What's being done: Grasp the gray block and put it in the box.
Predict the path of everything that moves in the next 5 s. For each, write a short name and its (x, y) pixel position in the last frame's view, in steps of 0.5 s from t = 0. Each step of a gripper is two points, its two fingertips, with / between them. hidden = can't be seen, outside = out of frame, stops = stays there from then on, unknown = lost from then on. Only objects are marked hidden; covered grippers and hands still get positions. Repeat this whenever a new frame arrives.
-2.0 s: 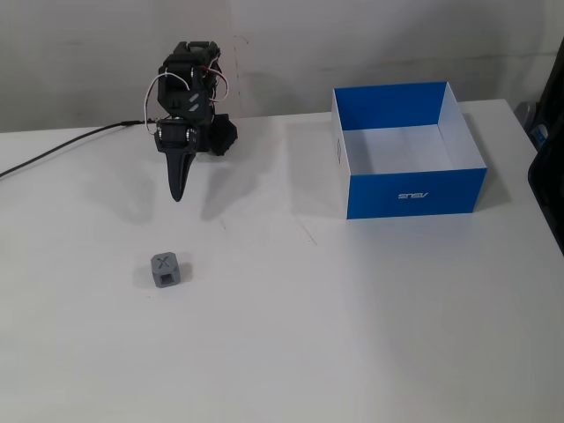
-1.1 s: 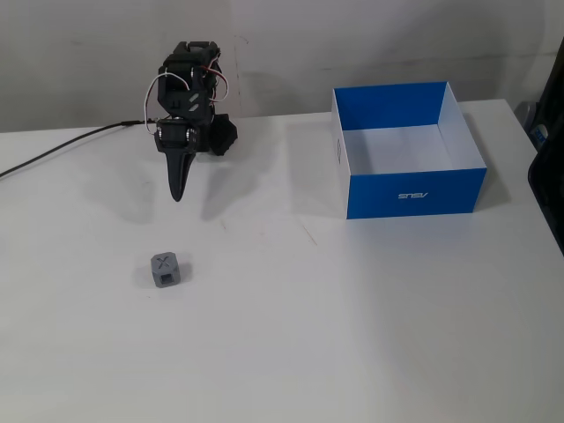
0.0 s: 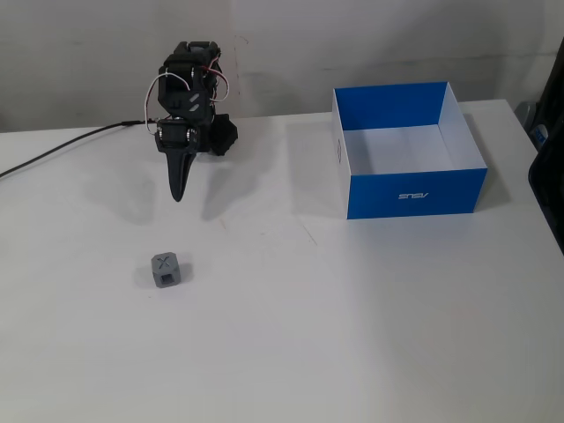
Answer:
black robot gripper: (178, 198)/(177, 201) (178, 198)/(177, 201) (183, 199)/(182, 201) (188, 199)/(188, 202) (187, 190)/(187, 192) (175, 198)/(173, 203) (164, 219)/(156, 233) (164, 233)/(155, 253) (166, 240)/(160, 265) (165, 248)/(160, 275) (165, 257)/(160, 285)

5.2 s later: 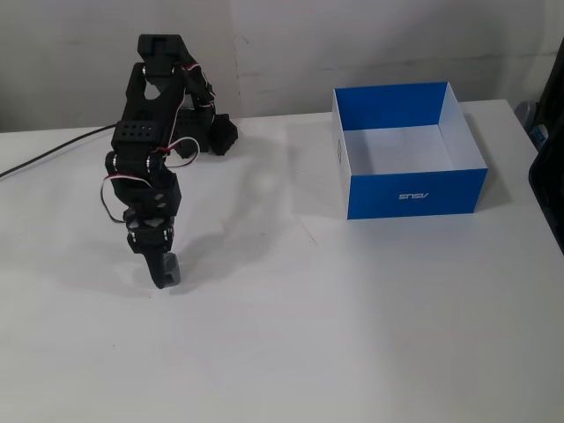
gray block: (166, 270) (180, 261) (195, 253) (224, 238) (302, 182) (357, 129) (372, 128) (407, 164) (417, 174) stops
black robot gripper: (166, 261)/(160, 288) (180, 252)/(178, 278) (195, 244)/(195, 267) (222, 230)/(228, 250) (292, 174)/(313, 188) (345, 124)/(371, 132) (359, 125)/(387, 130) (366, 124)/(412, 120) (337, 153)/(373, 155) (281, 194)/(296, 200) (201, 213)/(202, 216)

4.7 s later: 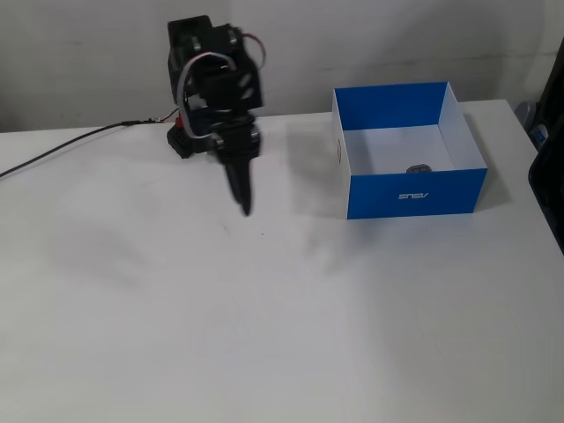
black robot gripper: (245, 212)/(248, 216) (172, 213)/(172, 216) (149, 205)/(147, 208) (155, 170)/(153, 172) (168, 178)/(167, 181) (179, 194)/(178, 197) (182, 198)/(182, 201) stops

